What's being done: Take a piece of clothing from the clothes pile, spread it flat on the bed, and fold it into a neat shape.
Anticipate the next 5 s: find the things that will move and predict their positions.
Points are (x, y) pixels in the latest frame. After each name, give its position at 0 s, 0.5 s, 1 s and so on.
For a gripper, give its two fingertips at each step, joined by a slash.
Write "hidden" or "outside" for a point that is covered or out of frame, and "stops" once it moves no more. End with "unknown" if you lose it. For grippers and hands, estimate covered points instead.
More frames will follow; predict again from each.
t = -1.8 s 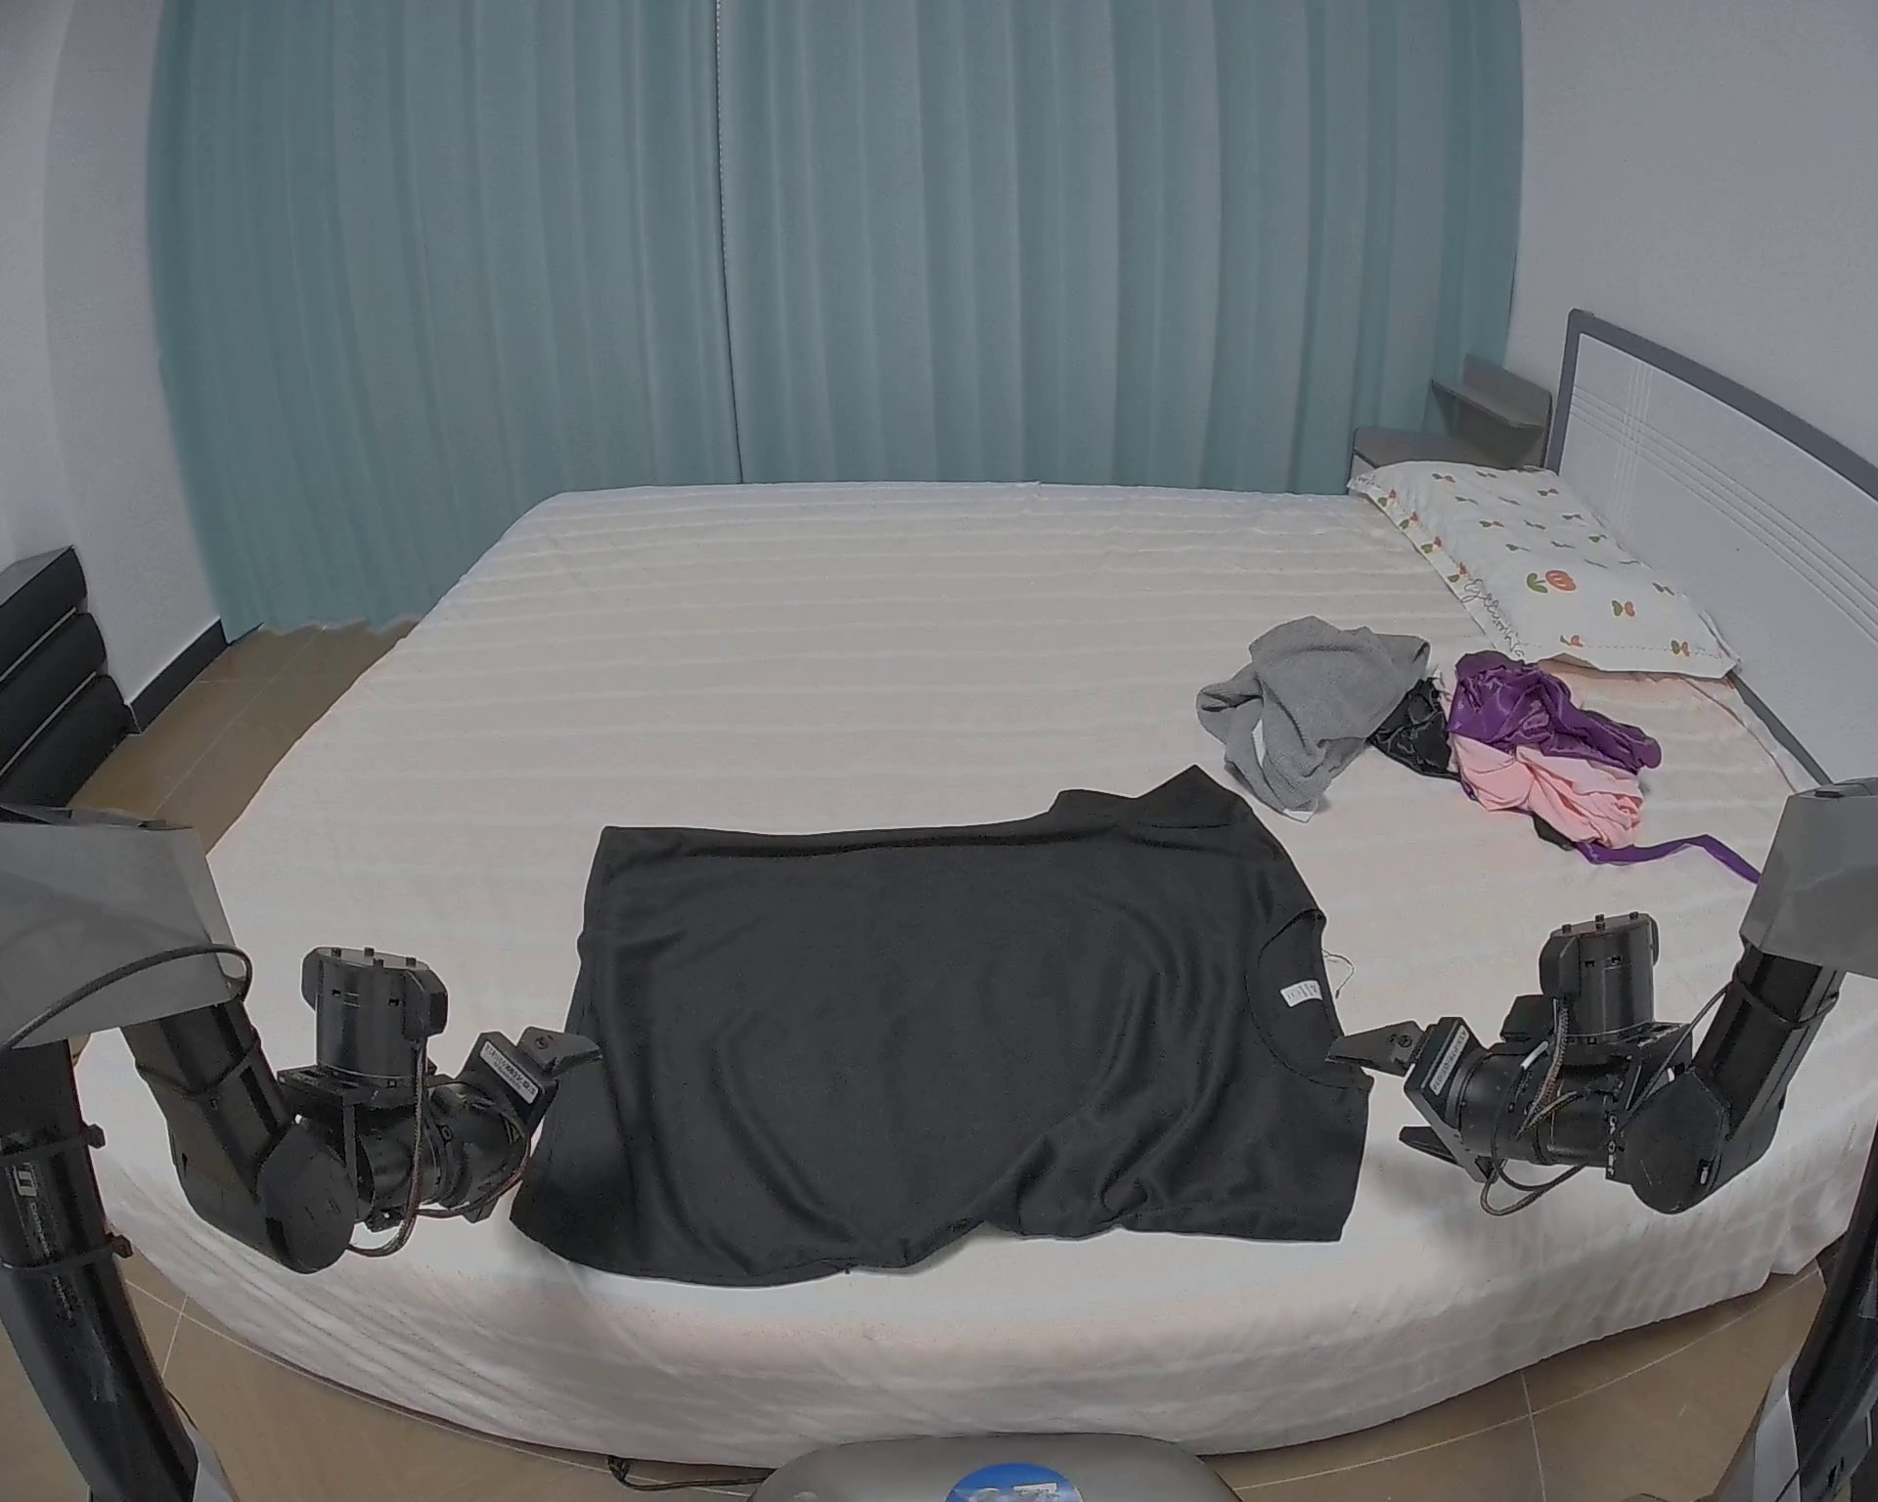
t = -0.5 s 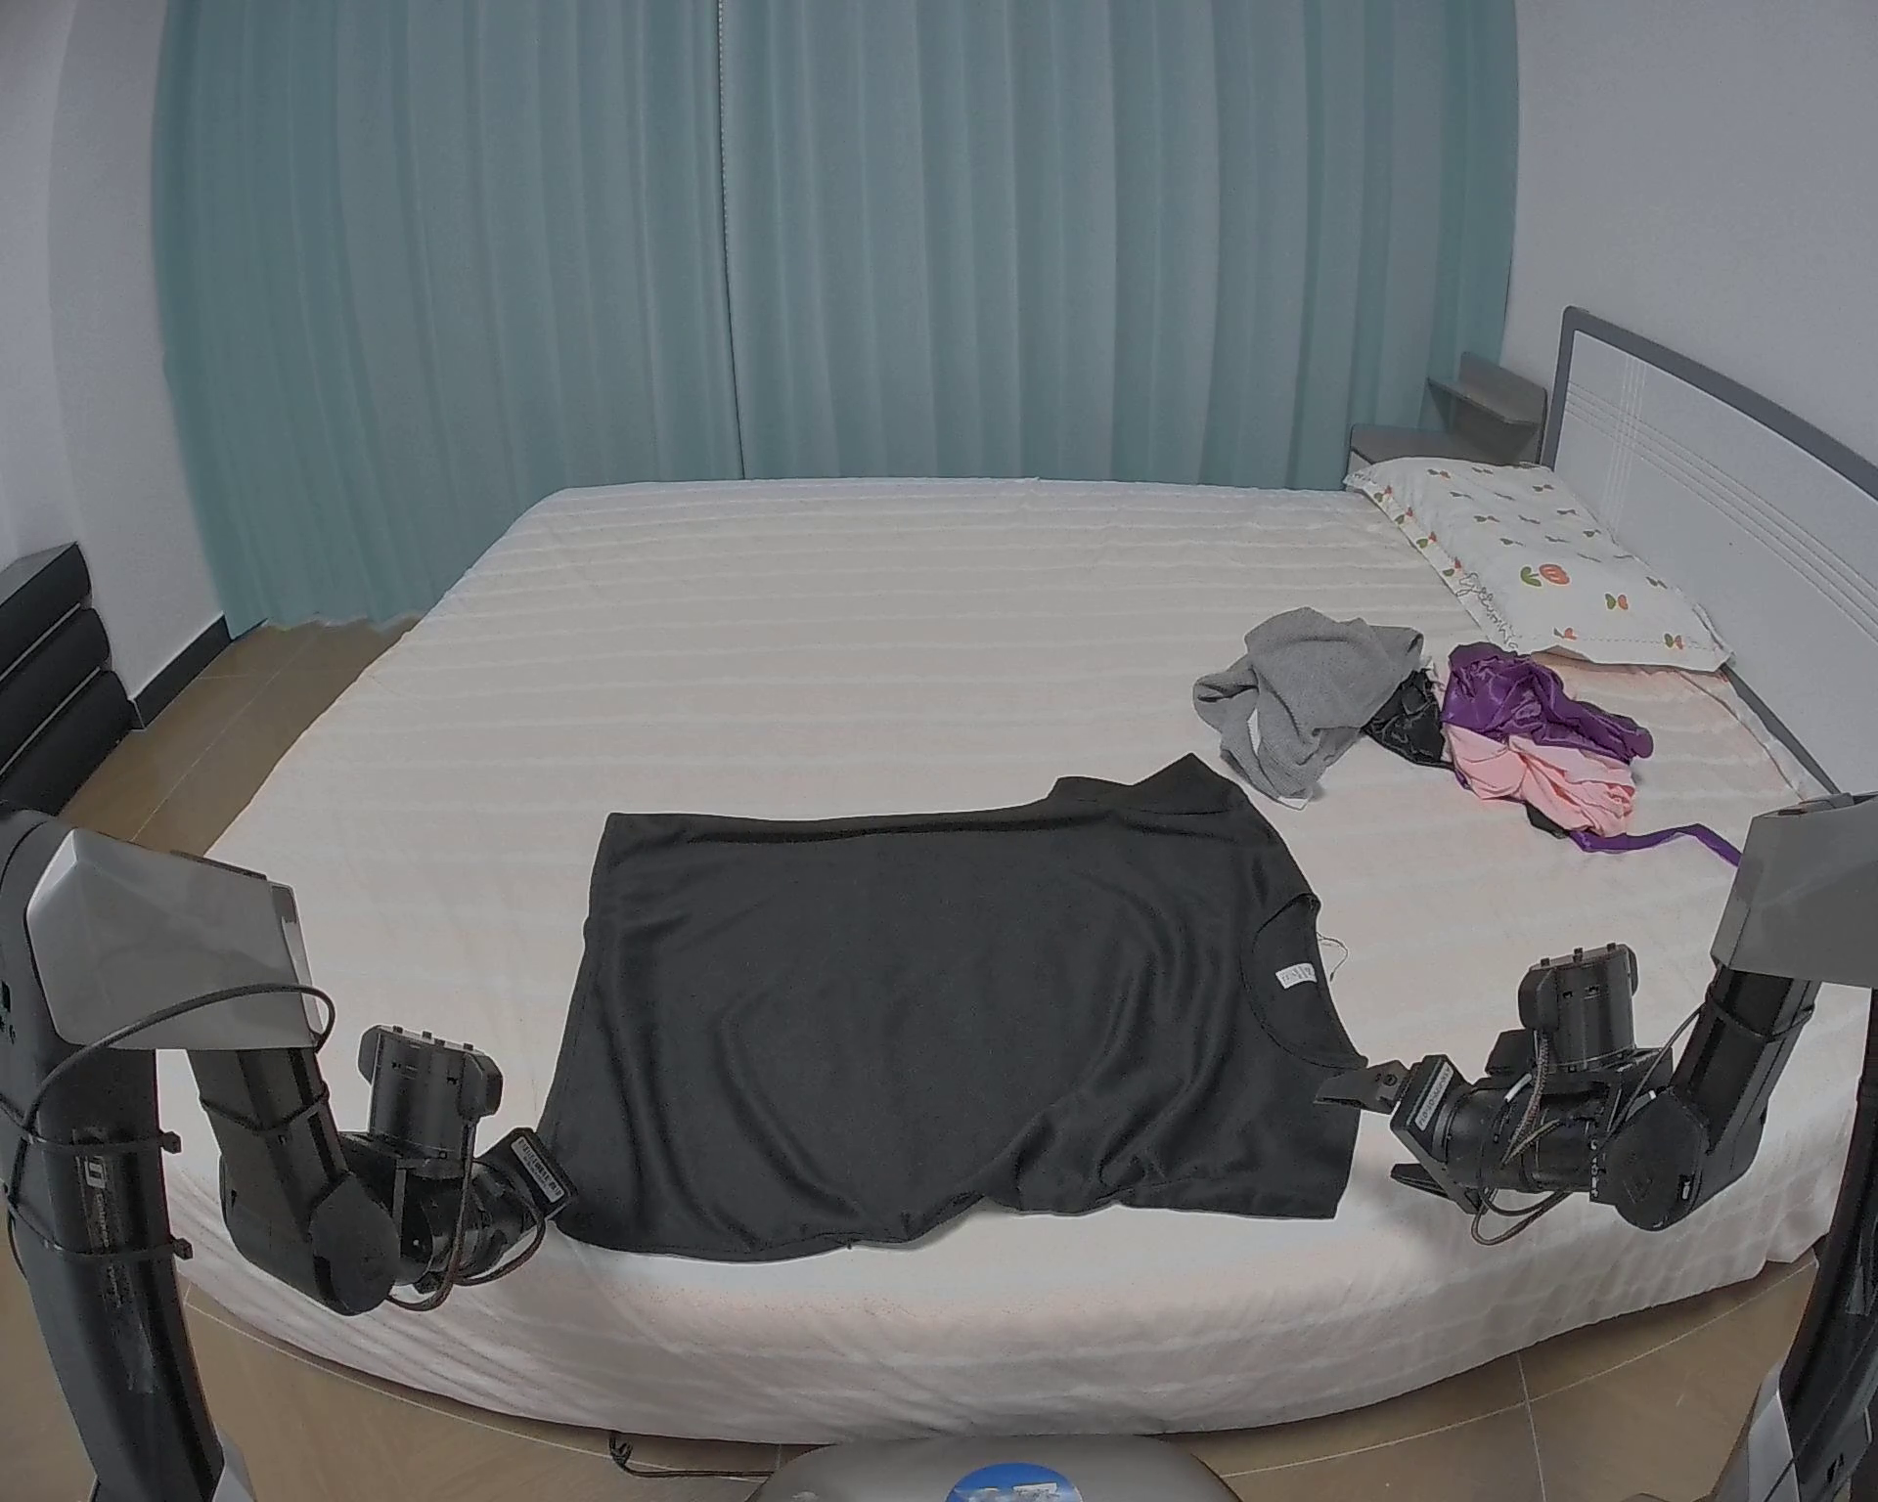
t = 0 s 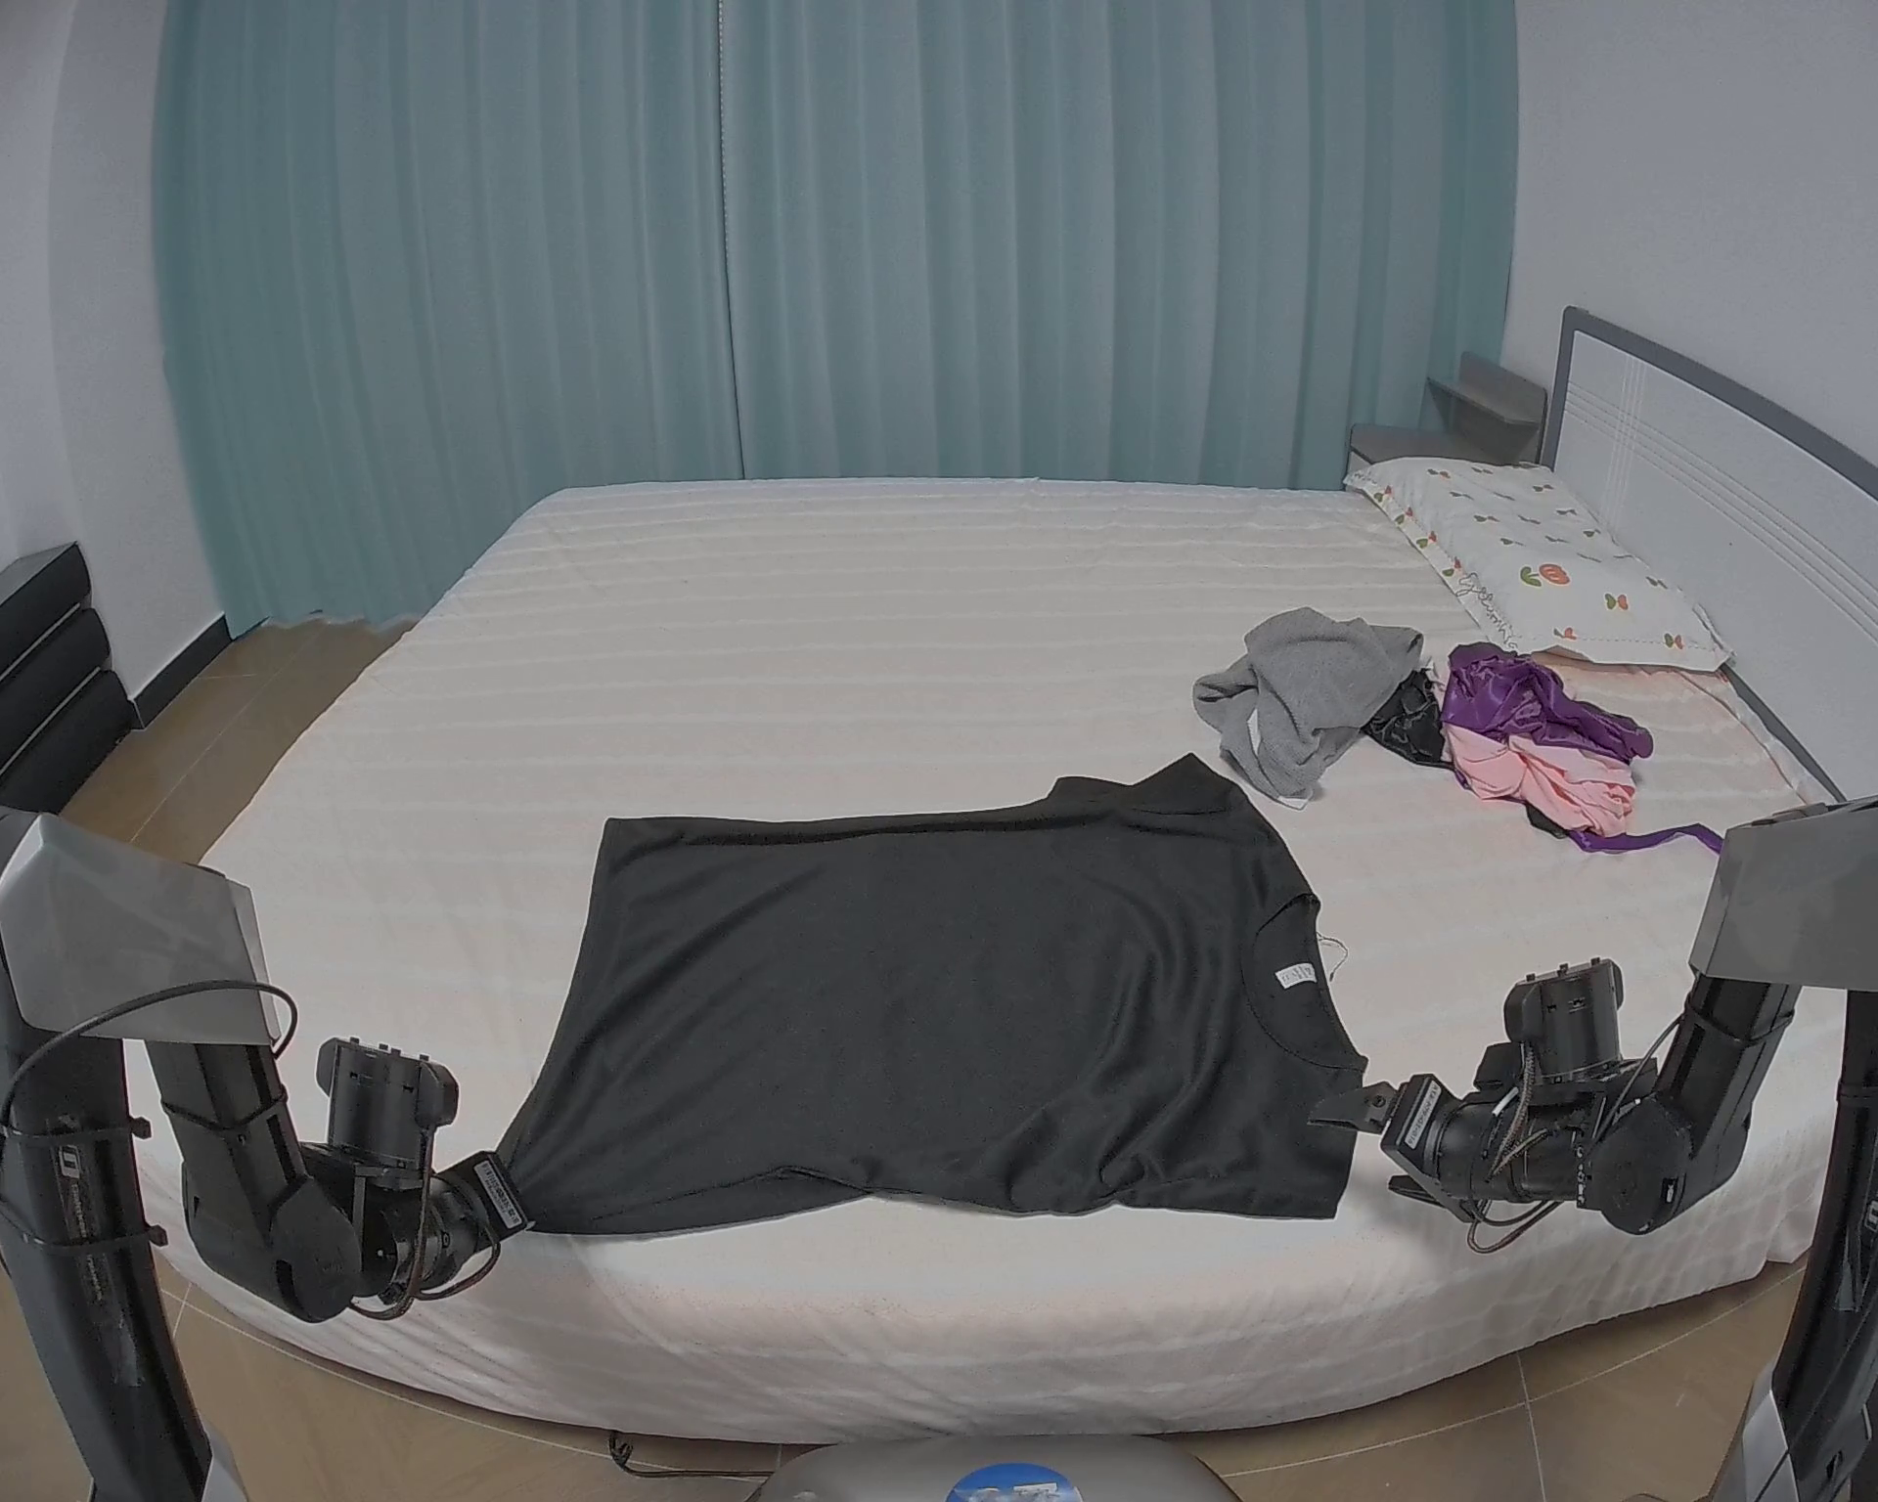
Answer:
black T-shirt: (939, 1012) (939, 1009) (939, 1009) (939, 1006) (939, 989) (933, 977) (927, 971) (926, 971) (924, 971) (926, 972) (935, 982)
robot's left gripper: (487, 1213)/(493, 1210) (475, 1181)/(481, 1178) (476, 1179)/(482, 1176) (474, 1170)/(480, 1166) (477, 1114)/(482, 1109) (487, 1110)/(492, 1105) (496, 1115)/(500, 1110) (496, 1115)/(501, 1110) (496, 1119)/(500, 1113) (495, 1117)/(499, 1112) (485, 1106)/(489, 1100)
robot's right gripper: (1317, 1116)/(1394, 1182) (1303, 1112)/(1383, 1173) (1287, 1131)/(1374, 1180) (1322, 1129)/(1327, 1131) (1323, 977)/(1327, 981) (1293, 905)/(1297, 909) (1275, 895)/(1288, 909) (1249, 915)/(1317, 988) (1181, 995)/(1263, 1055) (1195, 1027)/(1238, 1055) (1299, 1052)/(1303, 1055)

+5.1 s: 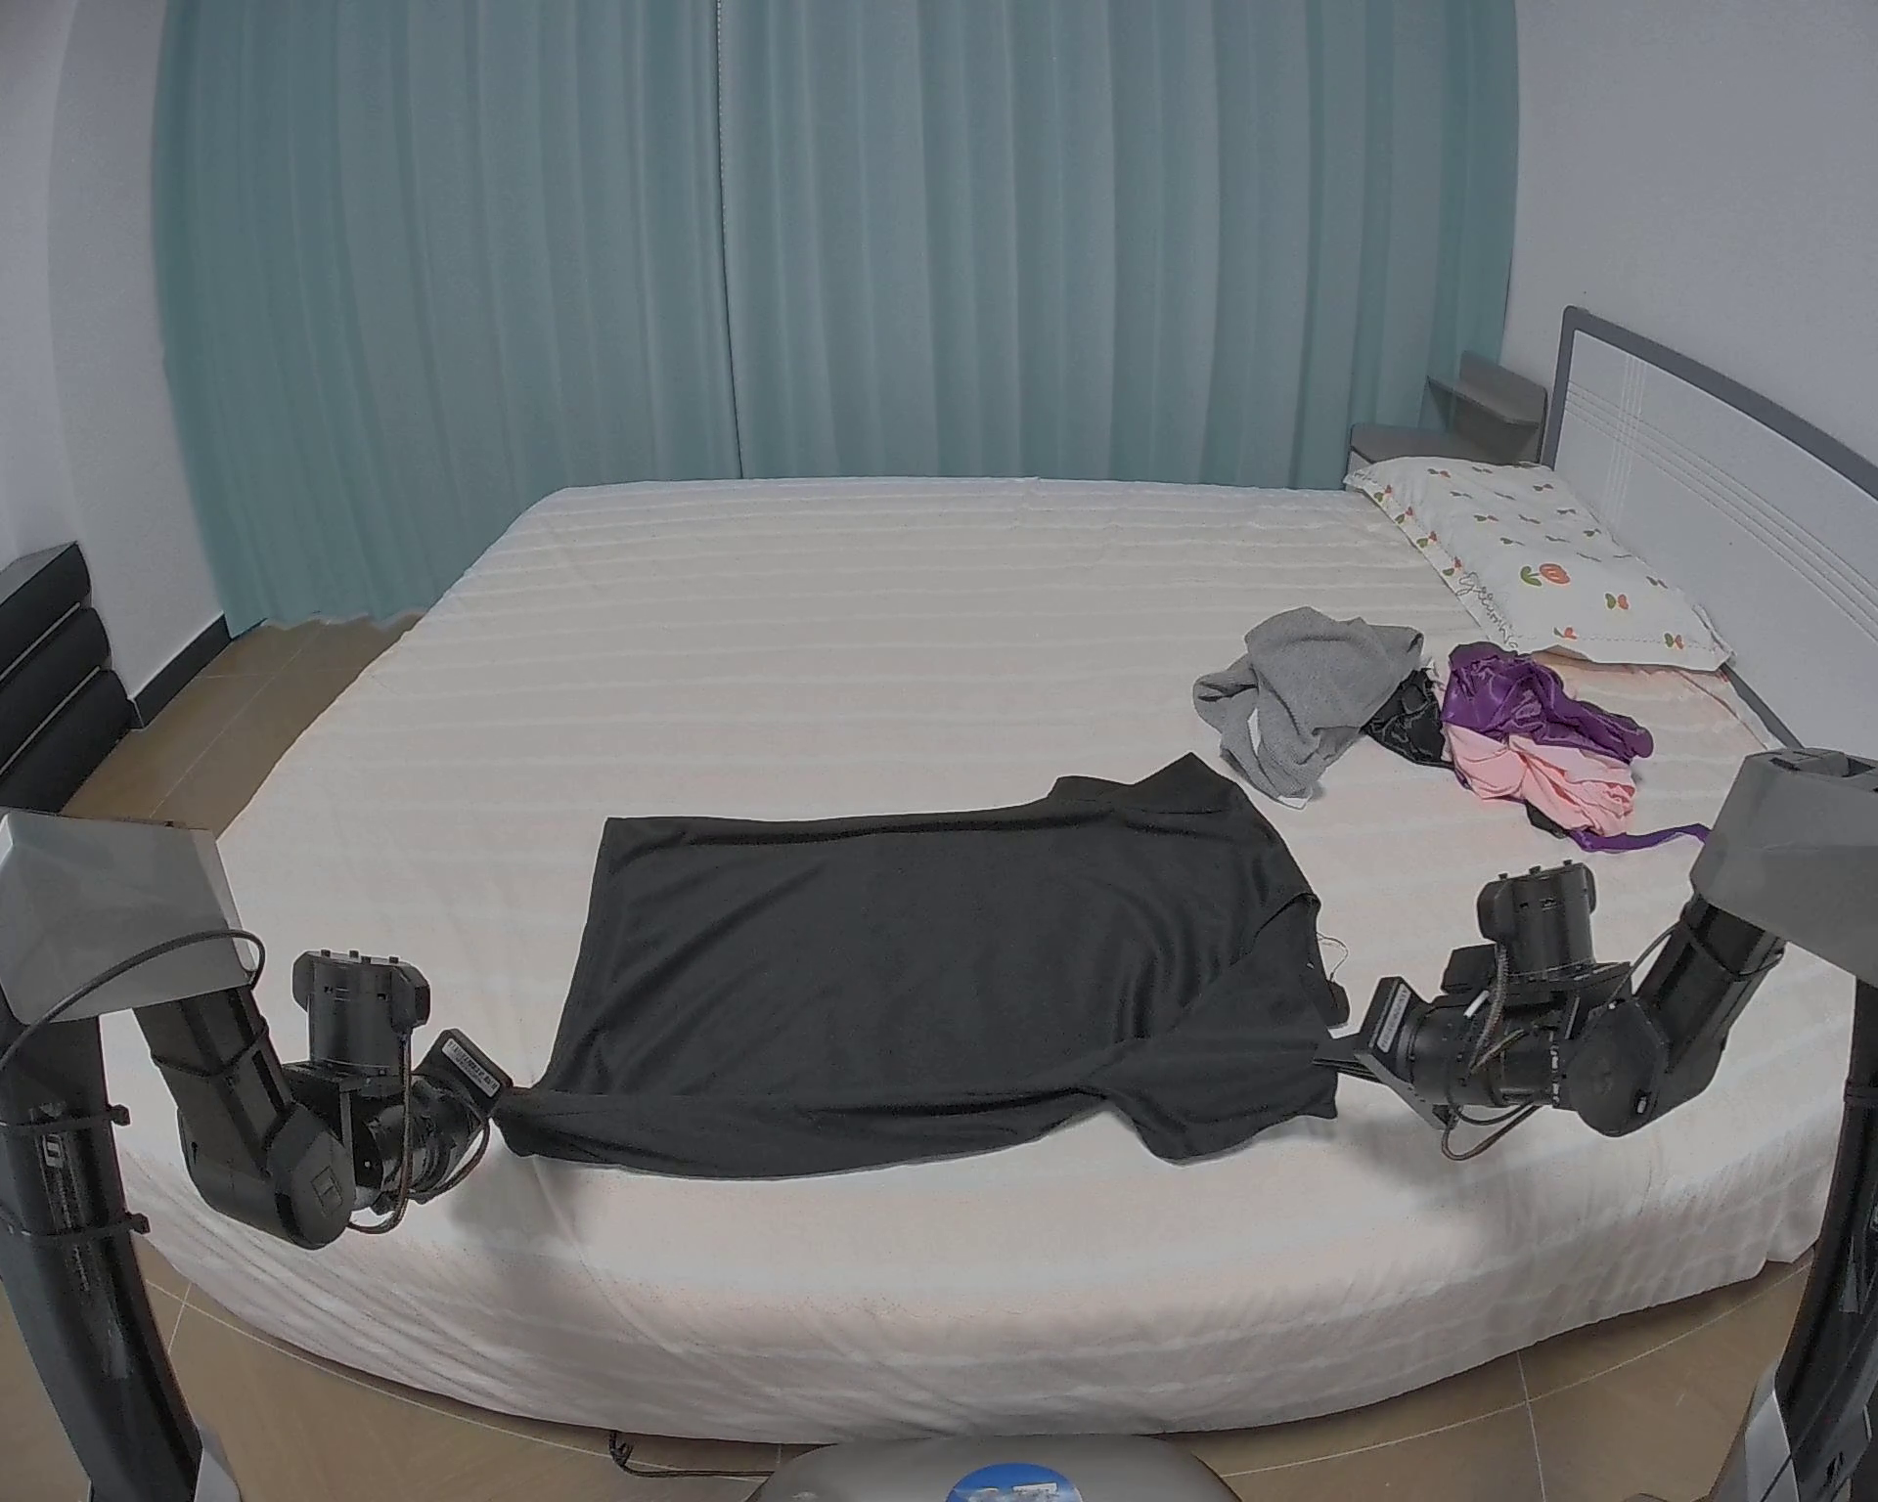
black T-shirt: (939, 986) (956, 1011) (964, 1034) (962, 1044) (962, 1044) (970, 1050) (977, 1061) (977, 1068) (977, 1068) (989, 1072) (1009, 1078)
robot's left gripper: (482, 1102)/(486, 1096) (468, 1126)/(474, 1121) (469, 1181)/(475, 1177) (483, 1202)/(489, 1198) (485, 1211)/(491, 1208) (487, 1220)/(493, 1217) (484, 1244)/(491, 1241) (453, 1266)/(543, 1236) (445, 1217)/(548, 1163) (456, 1190)/(551, 1122) (463, 1186)/(557, 1116)
robot's right gripper: (1320, 1056)/(1325, 1060) (1415, 1156)/(1419, 1159) (1427, 1262)/(1432, 1264) (1352, 1218)/(1442, 1252) (1309, 1182)/(1400, 1211) (1366, 1209)/(1371, 1210) (1423, 1230)/(1428, 1232) (1361, 1215)/(1448, 1236) (1364, 1104)/(1439, 1160) (1383, 1078)/(1451, 1145) (1383, 1067)/(1448, 1138)

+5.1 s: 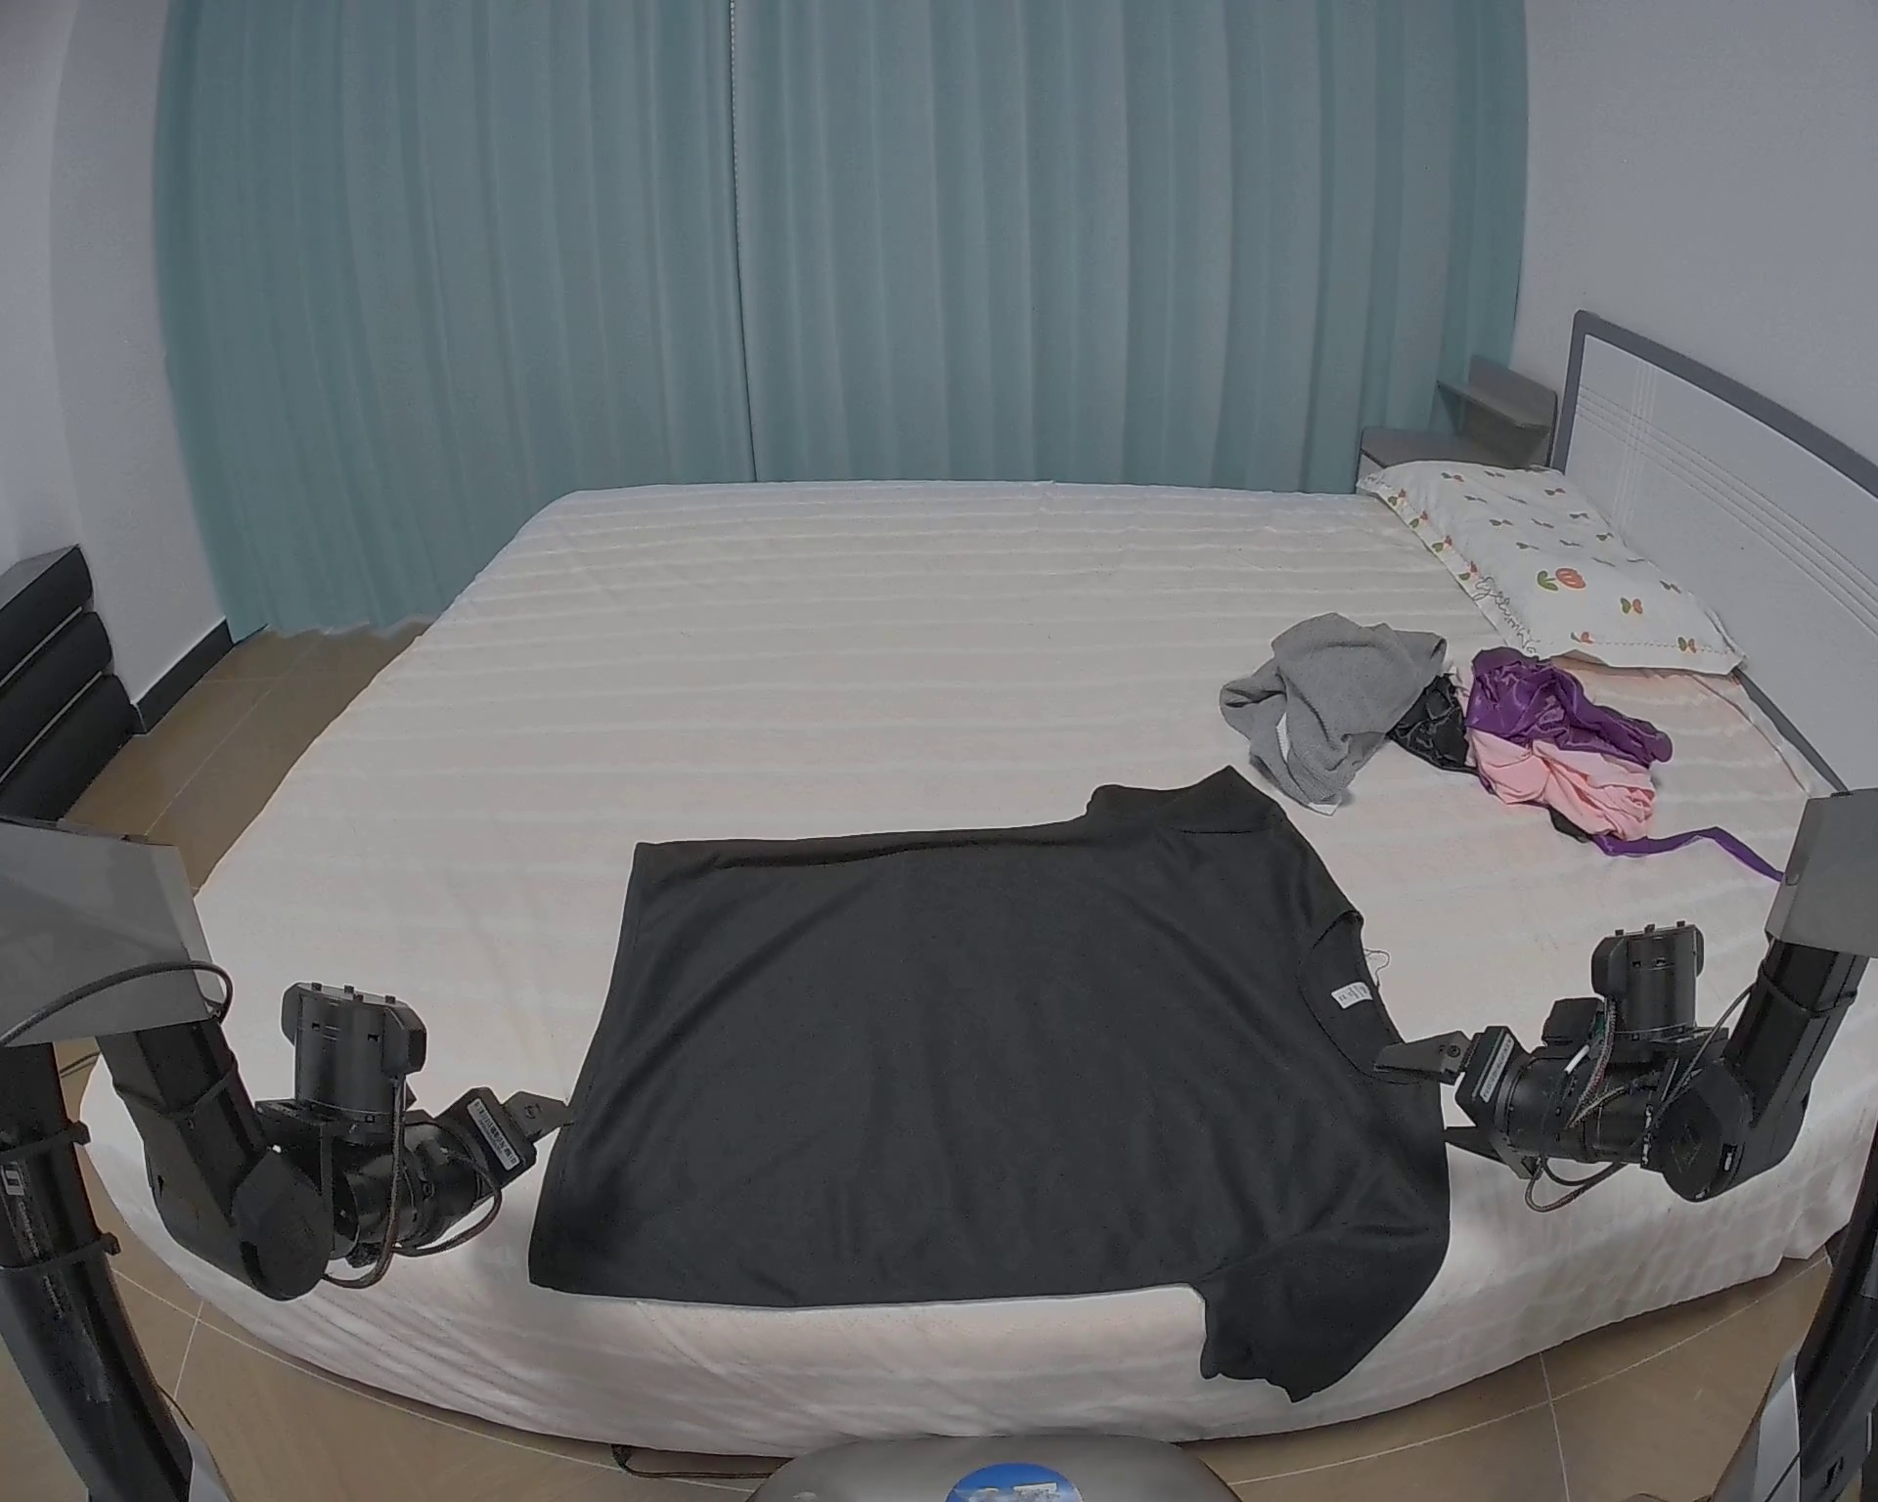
black T-shirt: (1012, 1080) (1012, 1130) (1012, 1132) (1012, 1154) stops
robot's left gripper: (468, 1187)/(562, 1116) (477, 1179)/(567, 1101) (483, 1155)/(571, 1075) (491, 1165)/(576, 1082) (504, 1120)/(587, 1034) (549, 976)/(628, 891) (593, 888)/(670, 816) (618, 920)/(662, 880) (615, 882)/(620, 878) stops
robot's right gripper: (1384, 1063)/(1448, 1134) (1383, 1059)/(1448, 1130) (1381, 1060)/(1446, 1131) (1377, 1065)/(1443, 1134) (1375, 1067)/(1441, 1137) (1377, 1066)/(1443, 1136) (1374, 1070)/(1440, 1140) (1360, 1070)/(1427, 1138) (1344, 1002)/(1412, 1071) (1298, 874)/(1369, 938) (1275, 858)/(1348, 907)

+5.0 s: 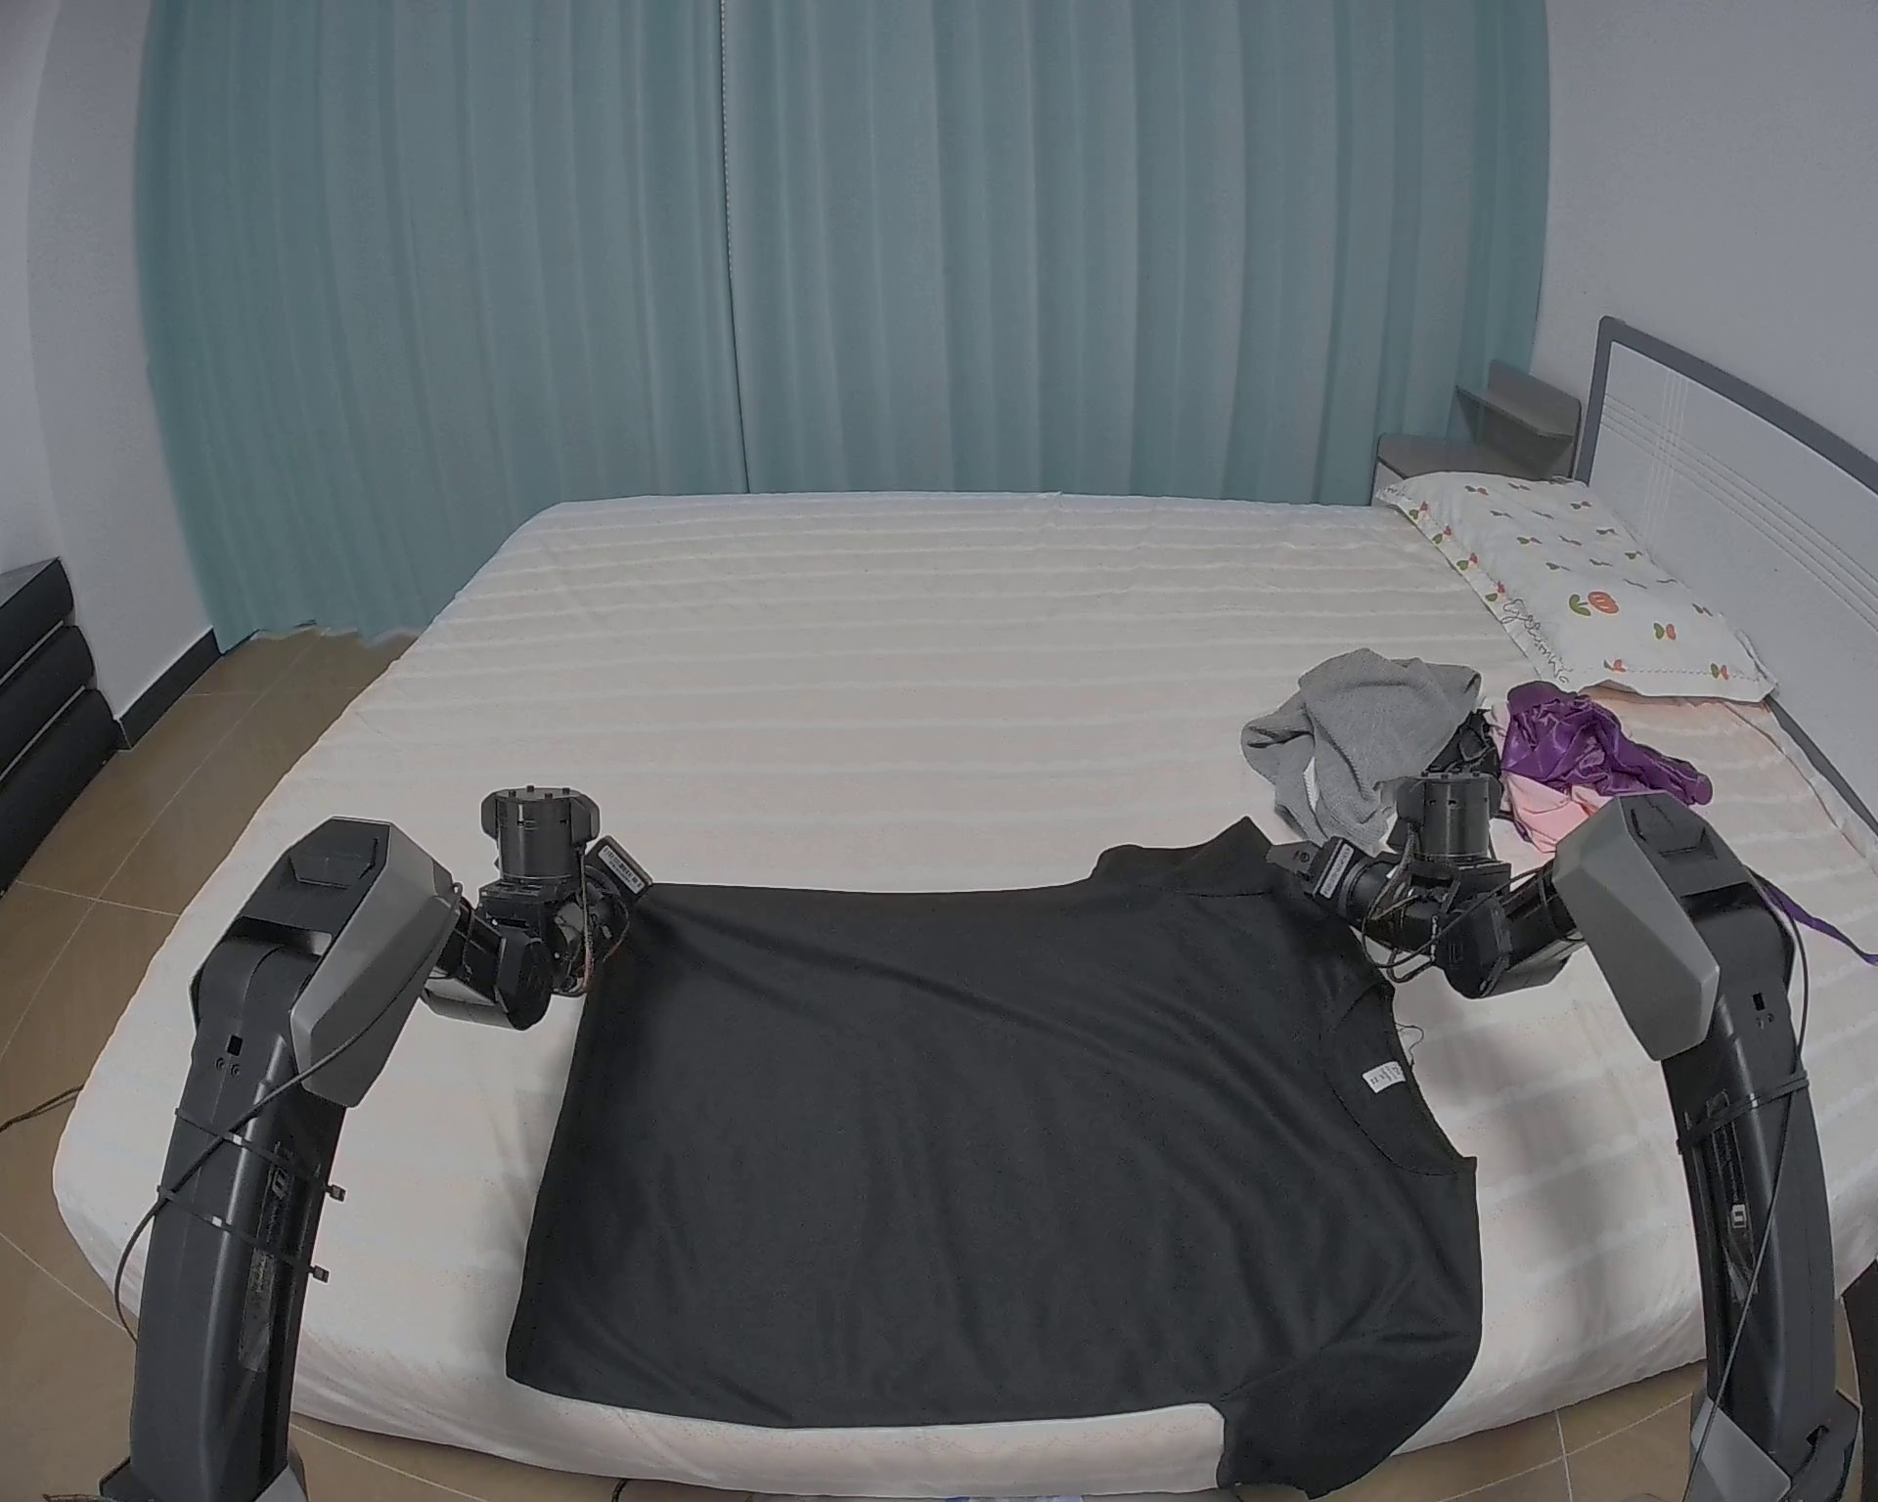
black T-shirt: (1009, 1162) (1009, 1162) (1012, 1123) (1010, 1113) (1012, 1130) (1012, 1130) (1012, 1130) (1009, 1112) (1009, 1056) (985, 1060) (960, 1063)
robot's left gripper: (606, 888)/(610, 884) (606, 888)/(610, 883) (591, 858)/(595, 854) (593, 860)/(597, 856) (573, 915)/(641, 843) (546, 926)/(613, 844) (534, 1030)/(604, 937) (548, 1197)/(618, 1095) (547, 1201)/(618, 1098) (549, 1198)/(619, 1094) (484, 1219)/(571, 1142)
robot's right gripper: (1275, 858)/(1348, 907) (1307, 870)/(1311, 873) (1340, 783)/(1344, 786) (1333, 810)/(1337, 812) (1293, 810)/(1366, 854) (1330, 835)/(1398, 895) (1387, 940)/(1449, 1016) (1424, 1077)/(1471, 1167) stops

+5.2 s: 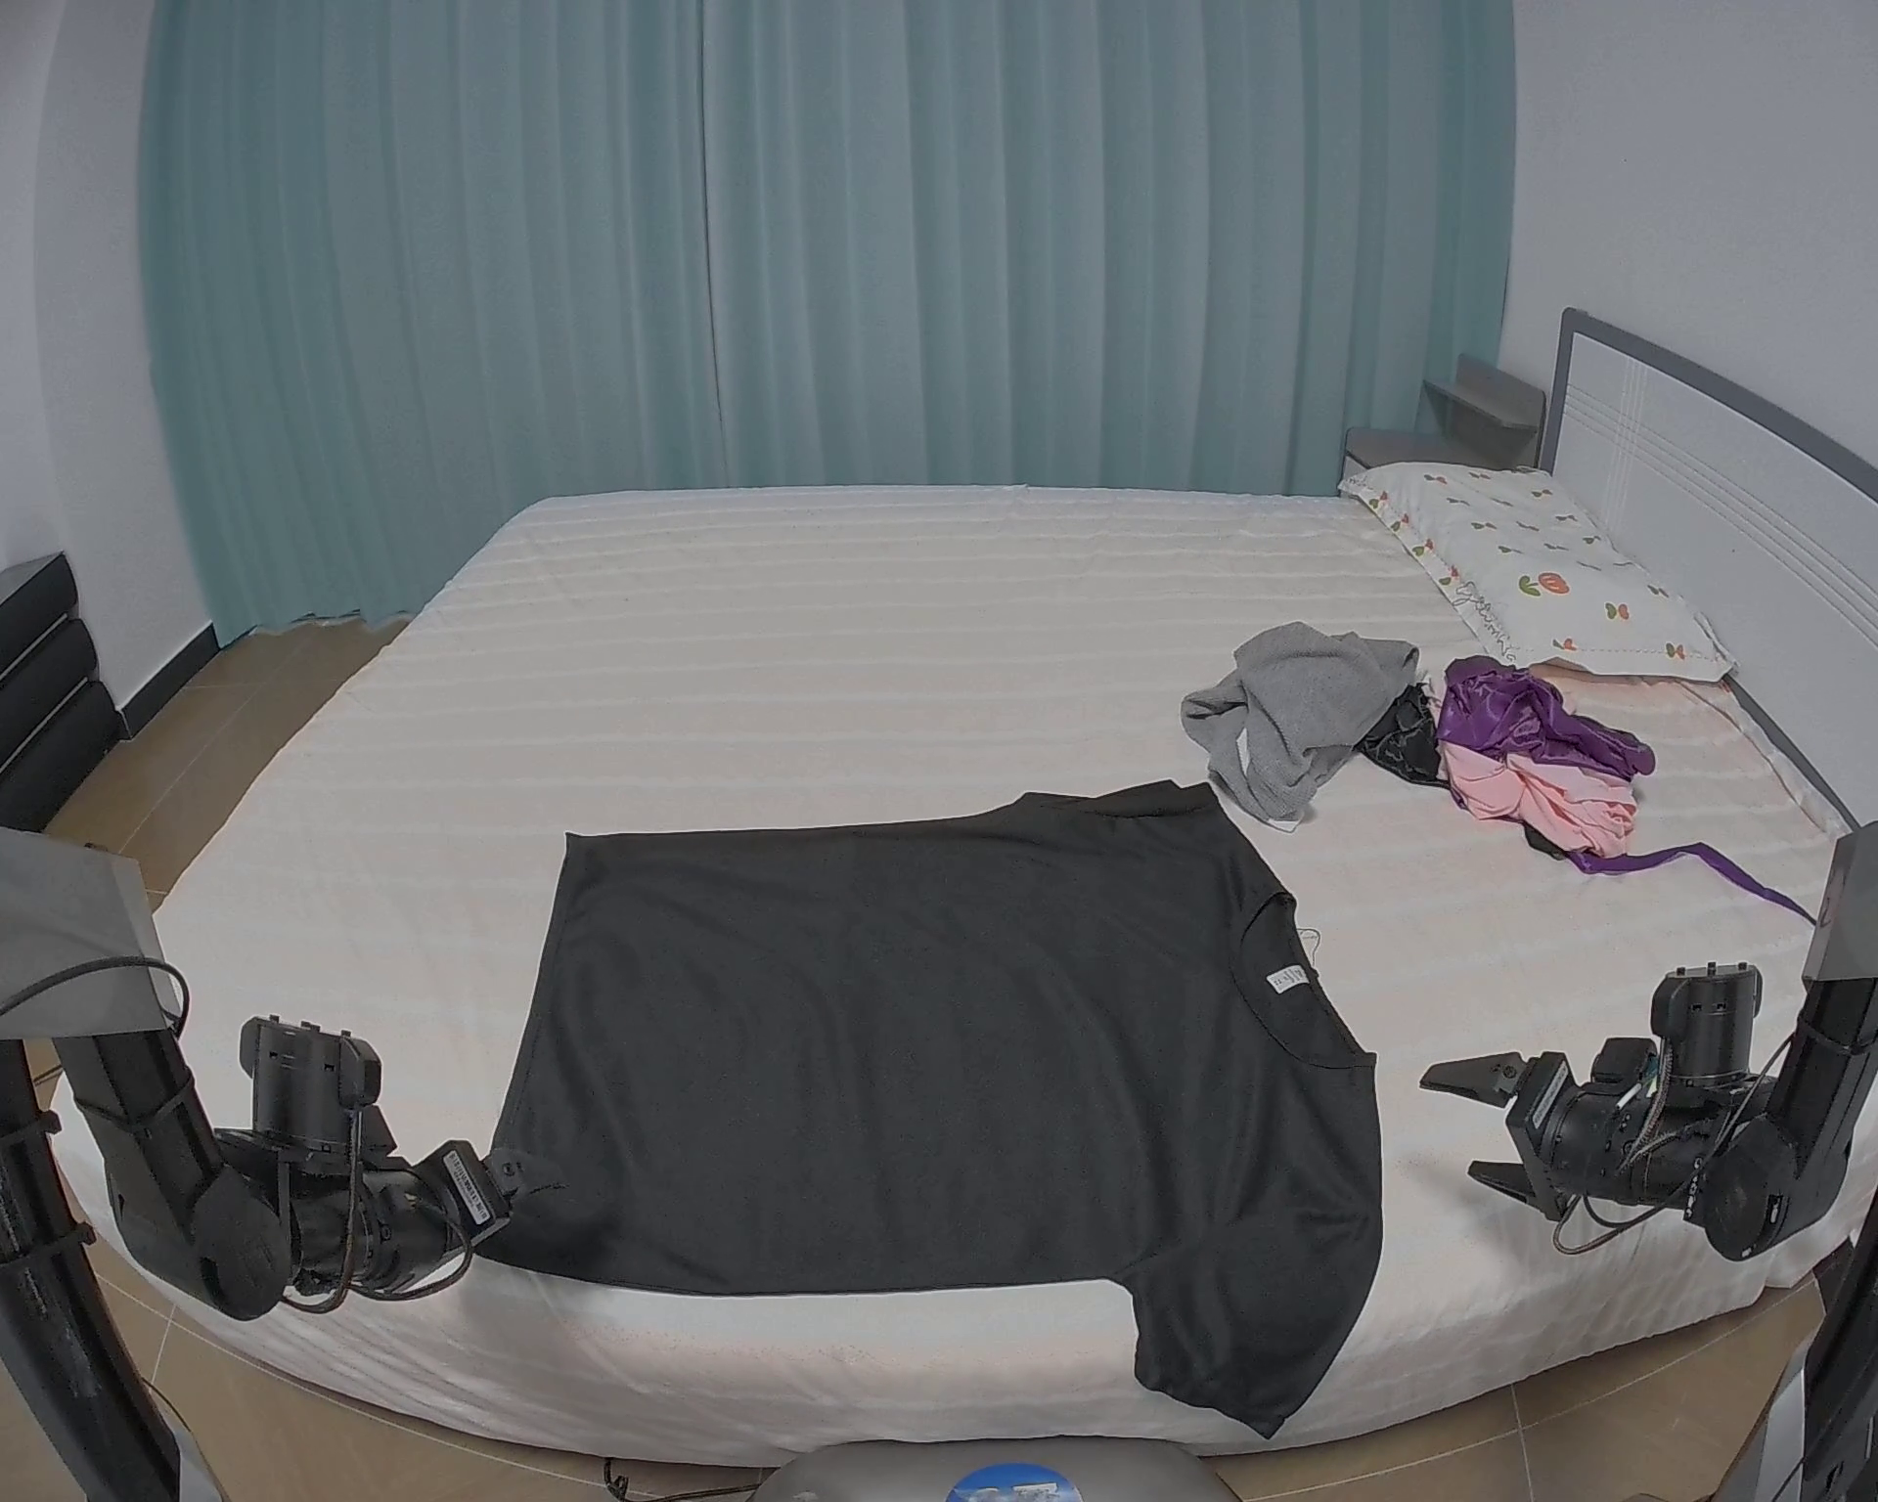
robot's left gripper: (462, 1241)/(557, 1178) (464, 1248)/(558, 1188) (466, 1250)/(565, 1194) (511, 1229)/(534, 1215) (500, 1223)/(506, 1219) stops
robot's right gripper: (1426, 1080)/(1473, 1168) (1421, 1094)/(1469, 1180) (1421, 1094)/(1468, 1180) (1421, 1092)/(1468, 1179) (1401, 1110)/(1457, 1190) (1337, 1118)/(1409, 1186) (1329, 1124)/(1409, 1185) (1335, 1150)/(1370, 1175) (1372, 1099)/(1376, 1103) (1330, 1083)/(1405, 1134) (1310, 1176)/(1396, 1214)

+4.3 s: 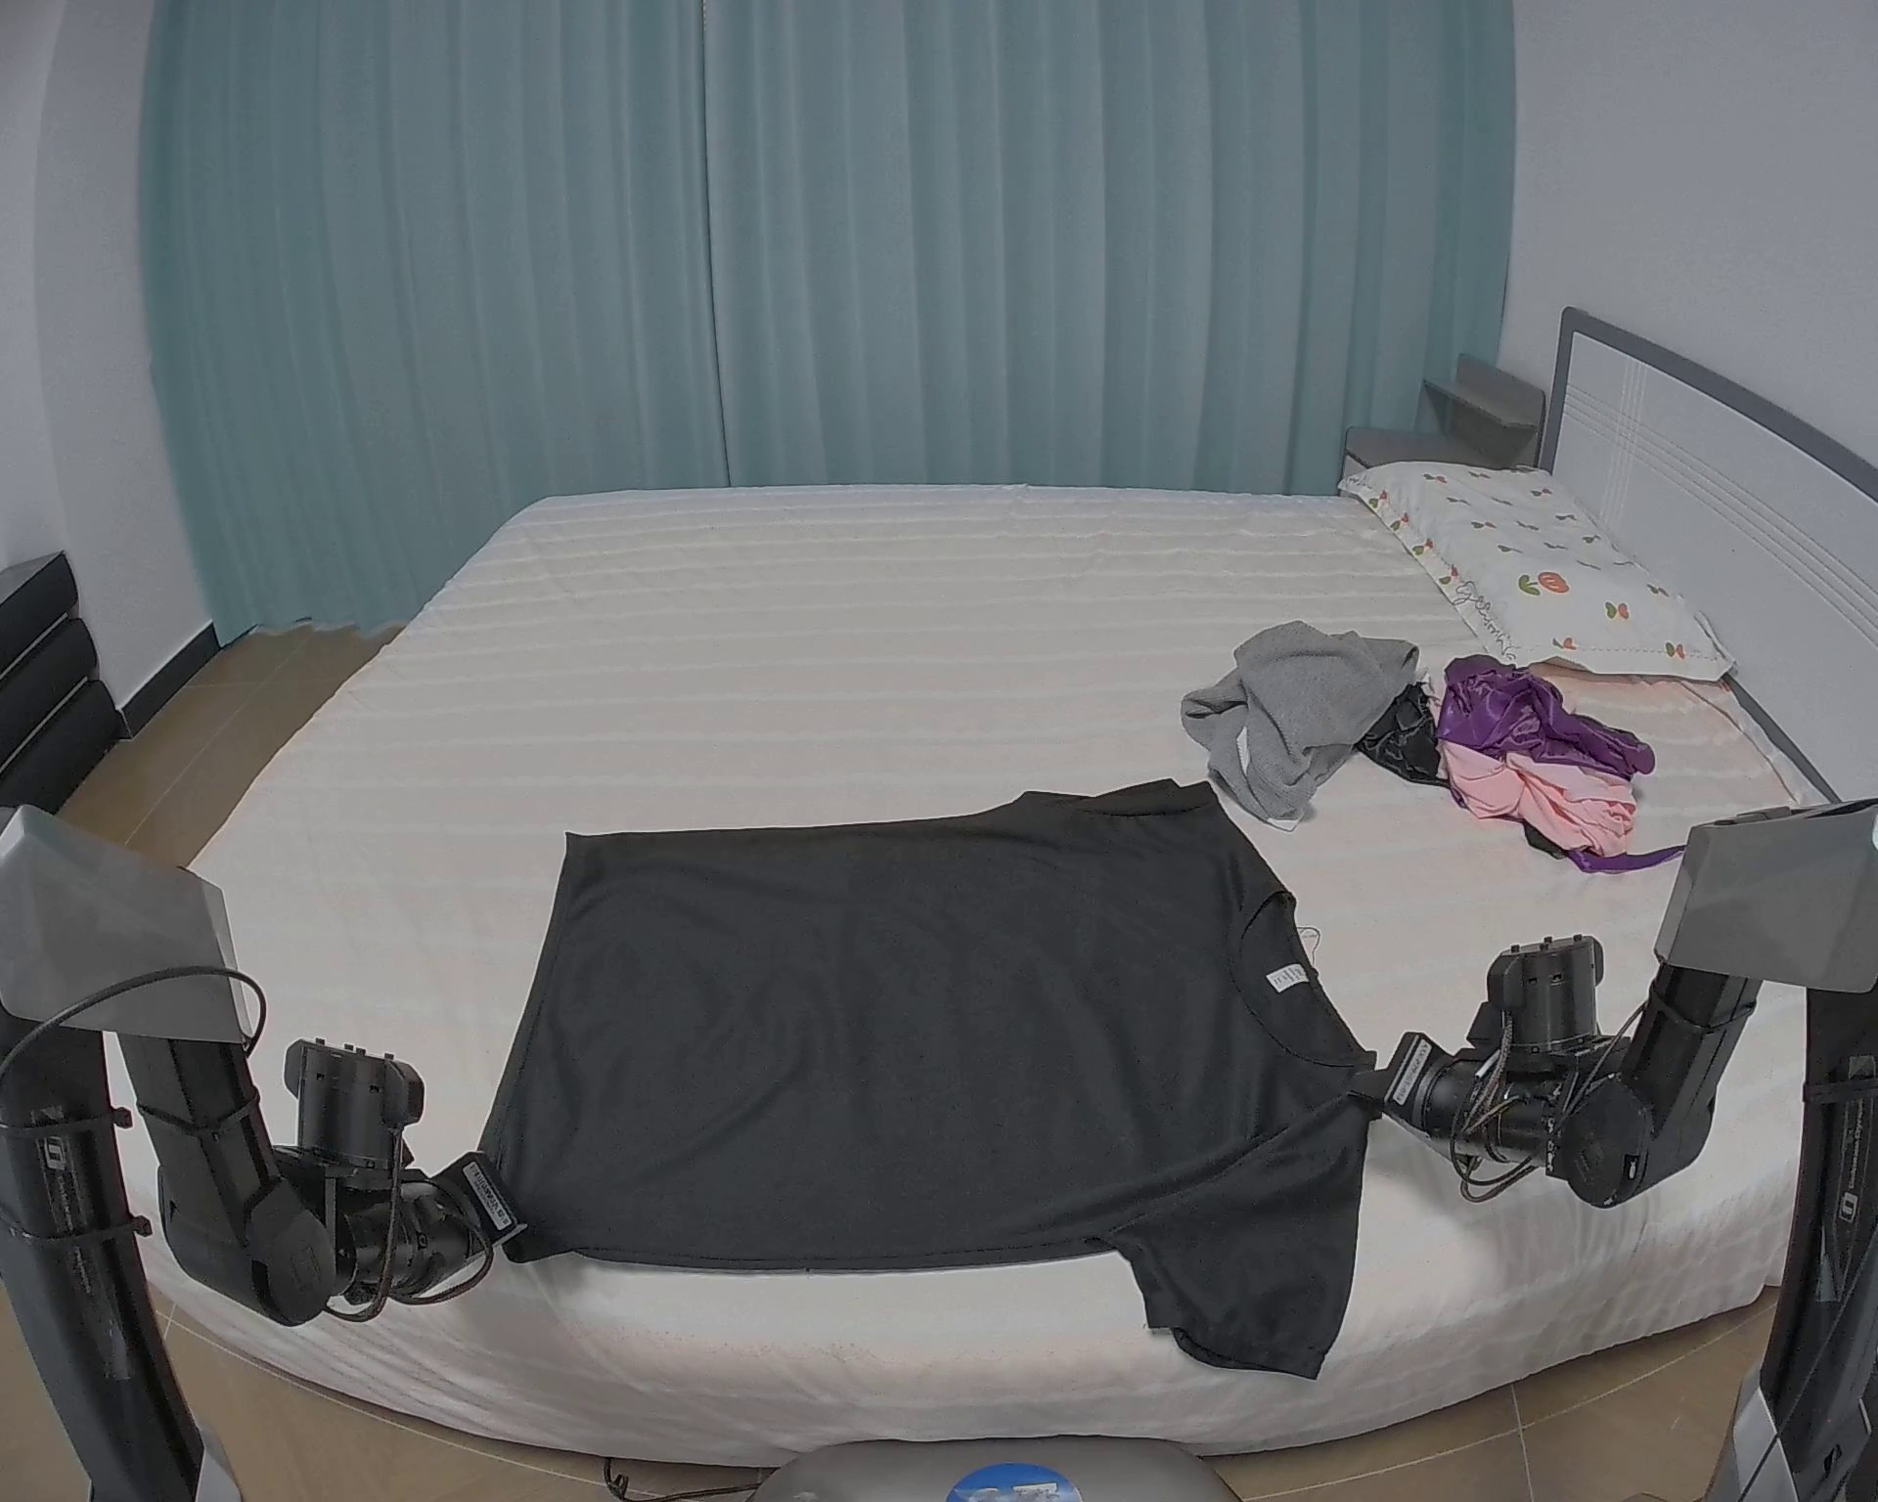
black T-shirt: (942, 1050) (942, 1050) (942, 1050) (942, 1050) (945, 1053) (949, 1061) (951, 1091) (955, 1126) (962, 1124) (970, 1121) (968, 1097)
robot's left gripper: (500, 1220)/(506, 1217) (501, 1220)/(507, 1216) (498, 1220)/(504, 1217) (494, 1217)/(500, 1213) (493, 1218)/(499, 1214) (481, 1230)/(487, 1227) (469, 1269)/(476, 1267) (459, 1324)/(467, 1324) (447, 1377)/(455, 1378) (444, 1291)/(451, 1290) (437, 1192)/(444, 1190)
robot's right gripper: (1357, 1087)/(1376, 1101) (1326, 1150)/(1410, 1196) (1280, 1209)/(1369, 1239) (1270, 1215)/(1345, 1236) (1352, 1228)/(1357, 1230) (1388, 1259)/(1392, 1261) (1409, 1290)/(1413, 1292) (1426, 1337)/(1431, 1338) (1447, 1363)/(1453, 1363) (1460, 1295)/(1465, 1295) (1442, 1182)/(1447, 1183)

